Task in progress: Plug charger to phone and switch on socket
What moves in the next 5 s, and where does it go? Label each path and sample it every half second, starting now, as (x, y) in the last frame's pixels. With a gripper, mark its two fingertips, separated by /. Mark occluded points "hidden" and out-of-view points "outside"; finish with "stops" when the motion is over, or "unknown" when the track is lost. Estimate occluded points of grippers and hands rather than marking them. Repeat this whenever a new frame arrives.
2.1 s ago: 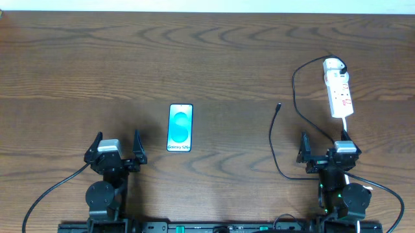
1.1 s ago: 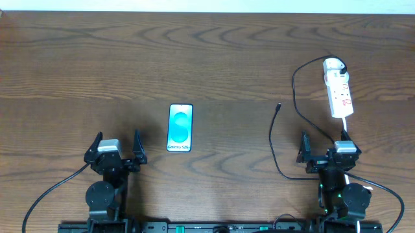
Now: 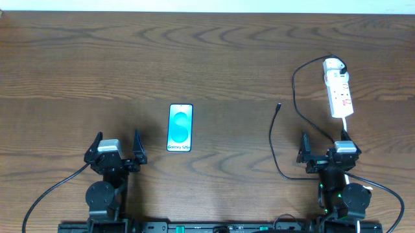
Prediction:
robot's left gripper: (103, 132)/(137, 131) (103, 132)/(137, 131) (102, 131)/(137, 130) (109, 130)/(142, 130) (115, 110)/(147, 111) (131, 91)/(163, 93) (151, 94)/(181, 100) (150, 94)/(182, 100) (139, 86)/(173, 87) (142, 99)/(174, 95) (148, 104)/(180, 101)

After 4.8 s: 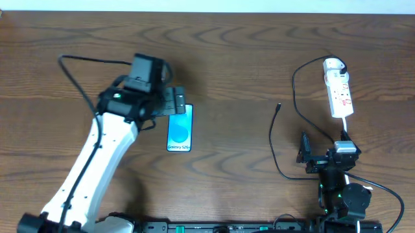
robot's left gripper: (150, 100)/(183, 99) (149, 107)/(181, 103) (160, 118)/(189, 117) (166, 118)/(195, 119) (167, 117)/(195, 118) (170, 121)/(198, 125) (165, 123)/(194, 126) (167, 128)/(195, 131) (168, 126)/(196, 128) stops

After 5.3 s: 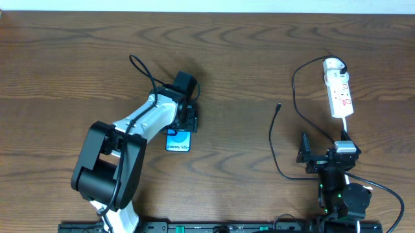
blue-screen Galaxy smartphone: (179, 127) (186, 126) (198, 125) (207, 121) (213, 112) (219, 104) (222, 100) stops
robot's left gripper: (171, 126)/(193, 128) (176, 126)/(198, 127) (190, 123)/(211, 122) (206, 129)/(225, 122) (221, 120)/(234, 106) (217, 109)/(226, 89) (218, 106)/(227, 85) (218, 106)/(227, 85) (219, 104)/(227, 83) stops

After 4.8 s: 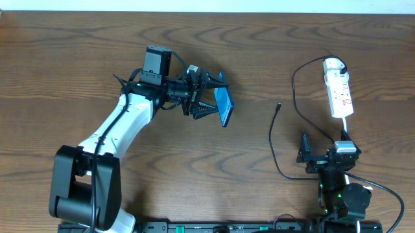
blue-screen Galaxy smartphone: (224, 100) (224, 99) (224, 98) (225, 98) (226, 98) (226, 98) (226, 96) (226, 95) (226, 94) (225, 92) (224, 90)
robot's left gripper: (221, 106)/(229, 85) (221, 103)/(229, 83) (222, 103)/(230, 84) (222, 103)/(230, 84) (223, 104)/(230, 84) (223, 103)/(230, 84) (224, 101)/(231, 82) (224, 100)/(231, 81) (224, 100)/(231, 81) (221, 97)/(229, 77) (221, 97)/(228, 76)

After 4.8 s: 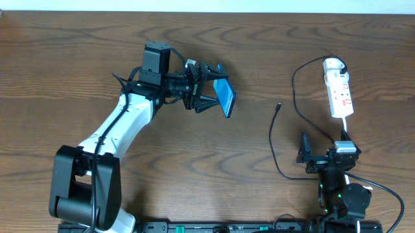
robot's left gripper: (222, 98)/(228, 76) (218, 93)/(227, 76) (215, 90)/(226, 75) (215, 89)/(225, 75) (215, 91)/(225, 73) stops
robot's right gripper: (306, 133)/(343, 132) (305, 133)/(342, 132) (296, 133)/(309, 137) (298, 134)/(314, 138) (299, 132)/(318, 139) (272, 122)/(291, 122) (224, 107)/(253, 106) (209, 97)/(233, 94) (210, 94)/(223, 91) (220, 91)/(220, 91) (219, 92)/(219, 92)

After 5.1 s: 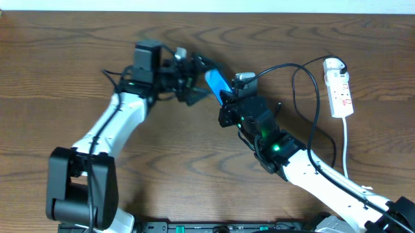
blue-screen Galaxy smartphone: (220, 87) (236, 90) (246, 91) (252, 96) (250, 104) (240, 107) (228, 114) (226, 116) (227, 117) (225, 117) (221, 117)
robot's left gripper: (210, 87)/(219, 64) (174, 67)/(177, 51) (125, 118)/(139, 102) (138, 131)/(149, 124) (153, 123)/(157, 108) (194, 129)/(201, 108) (204, 118)/(205, 96) (214, 120)/(216, 102) (220, 119)/(222, 104) (226, 118)/(227, 105) (226, 115)/(227, 110)
robot's right gripper: (221, 91)/(221, 91) (237, 91)/(237, 91) (249, 86)/(249, 86) (258, 99)/(258, 99) (253, 111)/(253, 111) (244, 114)/(244, 114) (233, 121)/(233, 121) (229, 127)/(229, 127) (231, 125)/(231, 125) (228, 125)/(228, 125) (227, 124)/(227, 124)

